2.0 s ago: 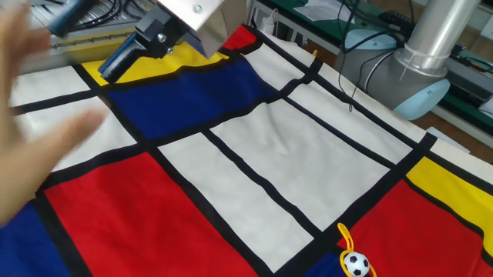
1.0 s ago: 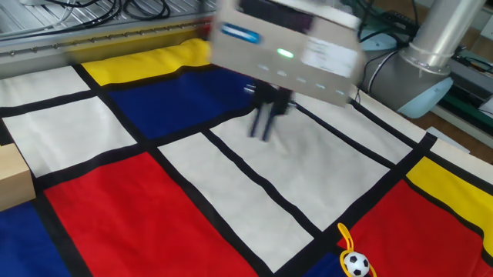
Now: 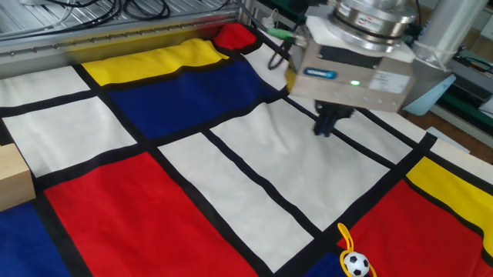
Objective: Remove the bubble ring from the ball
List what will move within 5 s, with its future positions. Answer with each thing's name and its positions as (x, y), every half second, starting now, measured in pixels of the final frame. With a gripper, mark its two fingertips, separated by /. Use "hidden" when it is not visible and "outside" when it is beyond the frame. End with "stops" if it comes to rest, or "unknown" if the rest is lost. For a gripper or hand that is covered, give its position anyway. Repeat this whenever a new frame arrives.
robot gripper: (317, 134)/(327, 136) (333, 135)/(341, 138) (330, 135)/(339, 137) (333, 132)/(342, 135) (344, 135)/(353, 137) (344, 170)/(354, 171) (341, 205)/(352, 207) (341, 227)/(352, 230) (343, 229)/(356, 233) (342, 230)/(358, 233) (340, 230)/(361, 232)

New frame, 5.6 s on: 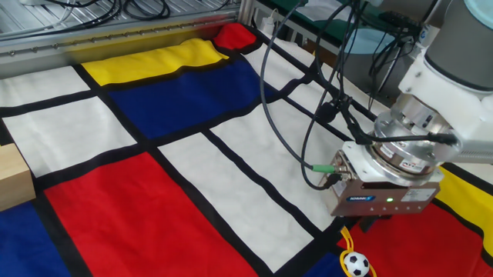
robot gripper: (337, 229)/(364, 231) (337, 235)/(367, 237) (337, 243)/(368, 244) (338, 245)/(367, 246) (341, 246)/(362, 247) (344, 246)/(359, 247) stops

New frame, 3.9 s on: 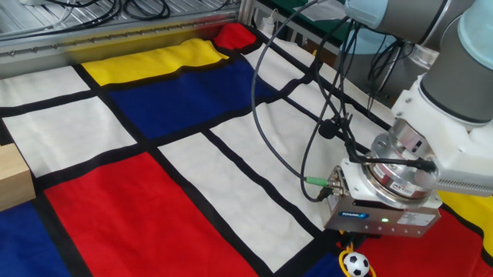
yellow bubble ring: (355, 257) (355, 257) (354, 257) (353, 256) (355, 252) (359, 246) (354, 234) (337, 212) (313, 198) (311, 199) (301, 197)
robot gripper: (344, 247)/(357, 249) (343, 247)/(356, 249) (343, 247)/(356, 249) (341, 246)/(354, 247) (342, 242)/(355, 243) (347, 234)/(360, 236) (342, 220)/(355, 223) (326, 199)/(338, 202) (304, 188)/(317, 192) (303, 189)/(317, 194) (295, 186)/(308, 191)

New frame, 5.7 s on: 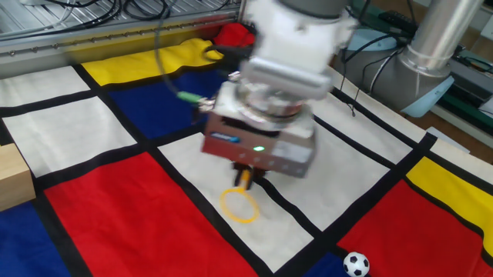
yellow bubble ring: (240, 195) (209, 202) (204, 201) (204, 200) (203, 201) (198, 213) (198, 223) stops
robot gripper: (236, 185)/(248, 189) (206, 192)/(218, 195) (199, 190)/(212, 193) (198, 189)/(211, 192) (197, 191)/(210, 194) (191, 202)/(206, 205) (180, 207)/(207, 213) (183, 203)/(224, 211) (206, 195)/(247, 203) (239, 186)/(269, 193) (250, 183)/(275, 189)

